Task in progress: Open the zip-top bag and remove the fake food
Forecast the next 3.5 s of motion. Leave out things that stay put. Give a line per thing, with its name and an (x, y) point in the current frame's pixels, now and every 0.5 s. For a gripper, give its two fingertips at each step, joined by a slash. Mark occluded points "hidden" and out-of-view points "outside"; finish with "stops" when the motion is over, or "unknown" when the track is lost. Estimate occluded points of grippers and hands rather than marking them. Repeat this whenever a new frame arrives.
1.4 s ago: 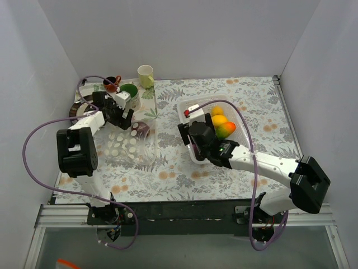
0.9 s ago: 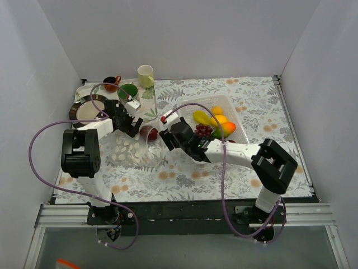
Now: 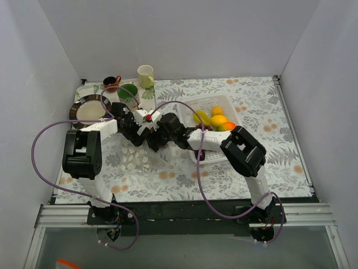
clear polka-dot zip-top bag: (141, 147) (148, 148) (165, 145) (154, 143) (150, 143) (150, 143) (141, 149) (138, 151)
dark red fake apple: (157, 139) (159, 132) (183, 131) (172, 135) (165, 136) (180, 132) hidden (198, 154)
white plastic basket: (213, 128) (213, 128) (213, 128) (205, 130) (199, 131) stops
red-green fake mango: (225, 130) (225, 130) (225, 130) (219, 132) hidden hidden (212, 138) (212, 138)
yellow fake lemon: (219, 120) (219, 120) (219, 120) (214, 123) (212, 125) hidden hidden (211, 127)
yellow fake starfruit: (202, 118) (202, 118) hidden (198, 118) (196, 119) hidden (195, 119) (195, 119)
fake red grapes: (206, 135) (206, 135) (206, 135) (198, 139) (194, 140) stops
purple fake eggplant: (198, 150) (198, 150) (198, 150) (189, 149) (183, 149) stops
robot's left gripper: (133, 132)/(145, 143) (133, 131)/(145, 141) (132, 130)/(144, 141) (129, 109)/(143, 121) (132, 144)/(144, 154) (127, 144)/(139, 154) (110, 148)/(123, 157) (122, 125)/(135, 131)
robot's right gripper: (148, 145)/(158, 133) (158, 146)/(167, 136) (182, 136)/(194, 127) (169, 145)/(180, 136) (160, 144)/(170, 135) (177, 142)/(188, 132) (198, 131)/(212, 125) (198, 125)/(217, 118)

